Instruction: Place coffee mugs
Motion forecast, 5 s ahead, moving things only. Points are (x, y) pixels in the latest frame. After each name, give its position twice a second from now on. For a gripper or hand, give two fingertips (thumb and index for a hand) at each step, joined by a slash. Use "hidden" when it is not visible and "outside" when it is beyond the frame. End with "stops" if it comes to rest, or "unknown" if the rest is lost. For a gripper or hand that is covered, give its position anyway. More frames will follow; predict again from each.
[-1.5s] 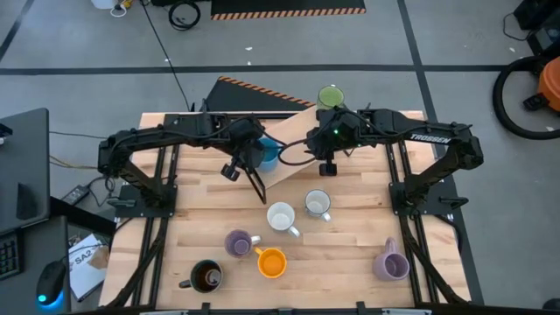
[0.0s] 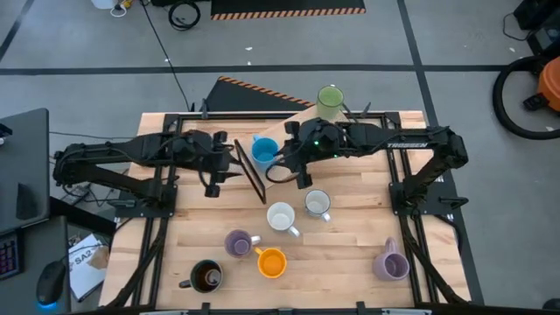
blue mug: (265, 154) (265, 153) (266, 153) (266, 152) (274, 144) (288, 127) (299, 113) (303, 109) stops
human hand: outside outside outside outside outside (371, 305)/(362, 312) (370, 305)/(350, 311) (372, 306)/(343, 308) (377, 309)/(345, 304) (382, 312)/(347, 301) (393, 310)/(355, 309)
robot's left gripper: (244, 164)/(243, 174) (233, 156)/(234, 166) stops
robot's right gripper: (275, 165)/(273, 157) (263, 167)/(260, 159) (267, 168)/(263, 155) (272, 164)/(269, 156) (279, 155)/(278, 152) (293, 136)/(292, 134) (303, 122)/(302, 120) (307, 122)/(306, 120) (307, 121)/(306, 117) (312, 120)/(310, 112) (314, 118)/(312, 110)

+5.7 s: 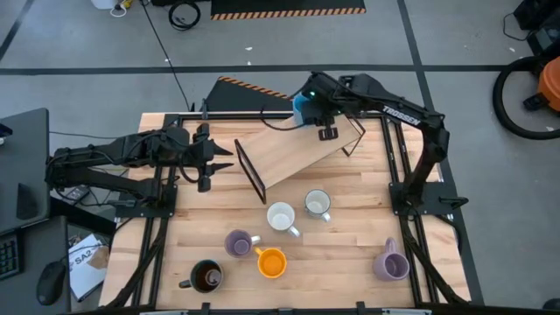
white patterned mug: (318, 204) (318, 204) (318, 204) hidden hidden hidden hidden hidden hidden hidden (348, 126)
robot's right gripper: (314, 118)/(313, 110) (307, 143)/(307, 134) (310, 181)/(311, 172) (312, 206)/(314, 197) (314, 218)/(316, 204) (316, 219)/(317, 208) (316, 215)/(316, 211) (332, 206)/(332, 204) (343, 181)/(343, 178) (349, 153)/(349, 151) (348, 138)/(348, 136)

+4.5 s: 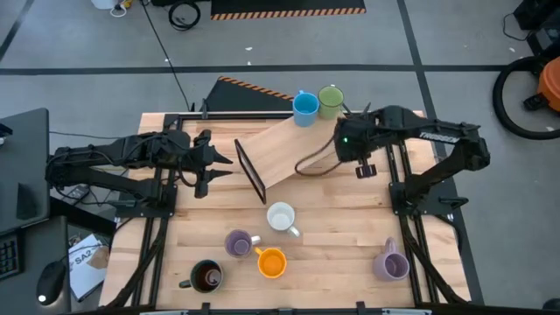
robot's right gripper: (349, 153)/(349, 151) (348, 138)/(348, 136) (346, 135)/(346, 133) (346, 132)/(346, 128) (346, 133)/(346, 129) (346, 134)/(345, 126) (351, 130)/(351, 122) (345, 149)/(344, 141) (325, 178)/(323, 170) (303, 201)/(301, 193) (289, 222)/(286, 211)

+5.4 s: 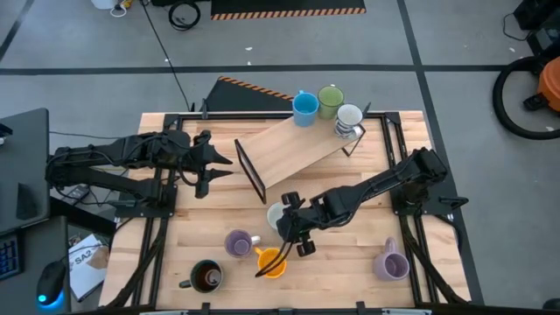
pale grey-green mug with white interior: (282, 217) (282, 217) (283, 217) (298, 195) (314, 174) (322, 158) (324, 146) (326, 134) (326, 130) stops
robot's left gripper: (233, 163)/(233, 173) (233, 163)/(233, 173) (233, 163)/(233, 173) (233, 163)/(233, 173) (233, 163)/(233, 173) (233, 163)/(233, 173) (234, 163)/(233, 172) (233, 163)/(233, 173) (233, 163)/(233, 173) (233, 164)/(233, 173) (227, 184)/(225, 192)
robot's right gripper: (284, 233)/(281, 222) (285, 238)/(281, 227) (287, 235)/(285, 228) (304, 226)/(303, 224) (319, 194)/(318, 192) (324, 164)/(323, 161) (326, 148)/(325, 145) (327, 144)/(326, 142) (327, 141)/(326, 135) (325, 136)/(324, 130) (318, 138)/(318, 131)

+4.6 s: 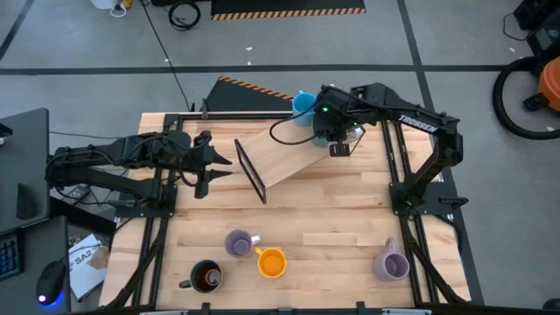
purple mug with white handle: (240, 243) (240, 243) (240, 243) (240, 243) (240, 243) (238, 242) (234, 239) hidden hidden (251, 178) (258, 158)
robot's left gripper: (232, 164)/(232, 173) (225, 190)/(222, 198) (223, 212)/(219, 221) (225, 232)/(218, 239) (230, 247)/(222, 251) (232, 248)/(226, 250) (228, 245)/(227, 245) (219, 240)/(218, 241) (230, 218)/(229, 220) (246, 187)/(246, 188) (258, 163)/(258, 164)
robot's right gripper: (325, 135)/(324, 128) (317, 141)/(318, 134) (308, 166)/(308, 158) (302, 189)/(302, 182) (297, 201)/(297, 194) (294, 207)/(295, 200) (295, 208)/(295, 200) (300, 205)/(301, 198) (307, 204)/(308, 197) (313, 202)/(314, 196) (314, 200)/(316, 193)

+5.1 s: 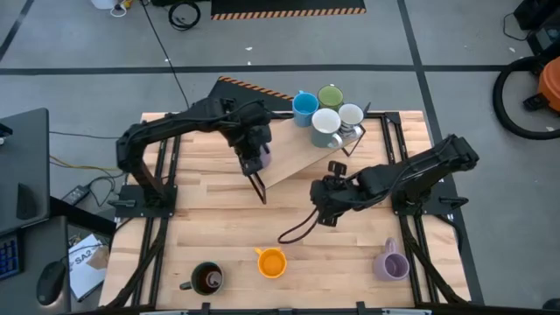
purple mug with white handle: (259, 155) (263, 145) stops
robot's left gripper: (259, 161)/(259, 162) (262, 154)/(262, 156) (263, 153)/(263, 155) (264, 152)/(265, 156) (270, 150)/(271, 157) (274, 148)/(274, 155) (272, 145)/(271, 152) (261, 154)/(260, 163) (255, 158)/(254, 166) (247, 155)/(247, 163) (251, 153)/(252, 160)
robot's right gripper: (316, 196)/(317, 189) (322, 188)/(324, 181) (331, 179)/(333, 172) (330, 179)/(332, 172) (329, 179)/(331, 172) (328, 179)/(330, 172) (325, 180)/(327, 173) (302, 185)/(305, 178) (293, 180)/(296, 173) (282, 176)/(286, 170) (282, 175)/(285, 168)

